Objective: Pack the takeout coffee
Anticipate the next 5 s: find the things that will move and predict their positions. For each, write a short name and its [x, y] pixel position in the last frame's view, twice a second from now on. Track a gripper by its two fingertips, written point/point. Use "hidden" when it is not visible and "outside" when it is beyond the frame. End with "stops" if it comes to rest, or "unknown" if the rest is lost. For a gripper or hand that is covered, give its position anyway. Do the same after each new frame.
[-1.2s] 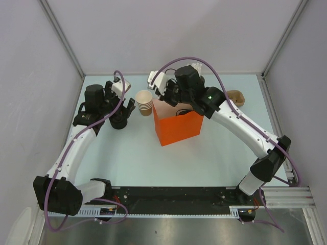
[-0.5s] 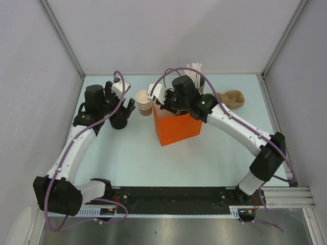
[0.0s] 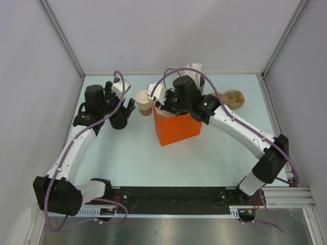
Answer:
robot's right gripper: [160, 106]/[161, 102] [156, 91]/[162, 78] [172, 76]/[184, 58] [205, 73]/[222, 57] [196, 75]/[210, 65] [198, 85]/[206, 80] [199, 89]/[202, 87] [196, 93]/[196, 93] [199, 95]/[199, 95] stops

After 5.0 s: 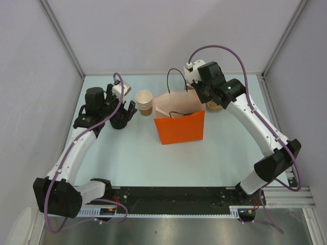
robot's left gripper: [123, 98]/[137, 109] [124, 98]/[138, 109] [124, 98]/[138, 109] [124, 98]/[138, 109] [123, 97]/[137, 108] [114, 88]/[130, 98] [97, 71]/[118, 82] [81, 58]/[107, 68] [69, 63]/[96, 68] stops
robot's right gripper: [202, 95]/[202, 95] [204, 100]/[204, 100] [207, 102]/[207, 102] [204, 104]/[210, 101] [205, 91]/[224, 81] [213, 83]/[234, 72] [222, 73]/[245, 65] [234, 59]/[262, 53] [247, 61]/[277, 56] [245, 62]/[275, 57] [245, 62]/[274, 57]

